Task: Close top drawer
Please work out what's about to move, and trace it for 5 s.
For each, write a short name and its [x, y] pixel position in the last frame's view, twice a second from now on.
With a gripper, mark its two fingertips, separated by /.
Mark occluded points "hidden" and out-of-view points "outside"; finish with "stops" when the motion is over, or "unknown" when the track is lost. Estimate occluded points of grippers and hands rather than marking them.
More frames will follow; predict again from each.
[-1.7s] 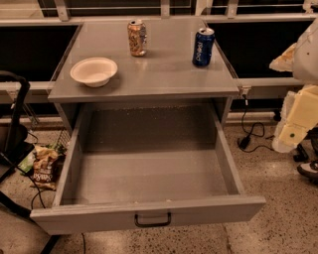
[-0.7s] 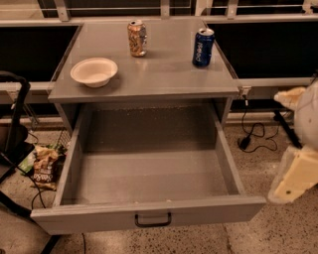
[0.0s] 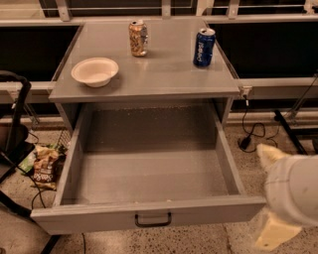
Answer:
grey drawer with black handle: [150, 164] [150, 164] [150, 164] [150, 164] [150, 164] [149, 159] [149, 155] [149, 147] [148, 137] [148, 131] [148, 126]
white gripper with yellow fingers: [258, 146]/[259, 247] [250, 171]/[252, 250] [242, 196]/[244, 252] [228, 217]/[229, 250] [214, 238]/[213, 245] [202, 225]/[203, 232] [191, 211]/[193, 219] [186, 199]/[186, 204] [180, 184]/[180, 189] [170, 173]/[170, 177] [163, 163]/[163, 167]

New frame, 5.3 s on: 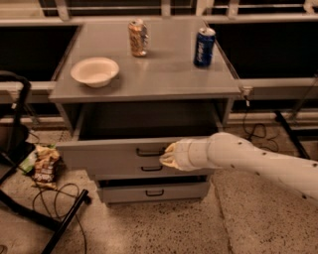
grey drawer with black handle: [148, 123] [148, 121] [148, 120] [148, 119] [148, 119] [148, 119] [148, 119] [147, 108] stops
white gripper with yellow fingers: [160, 157]/[160, 161] [159, 155]/[159, 159] [159, 154]/[158, 158] [159, 153]/[158, 157] [159, 152]/[158, 156] [159, 152]/[158, 158] [160, 151]/[158, 163] [161, 127]/[160, 177] [160, 127]/[158, 168] [160, 126]/[157, 154] [160, 128]/[158, 149]

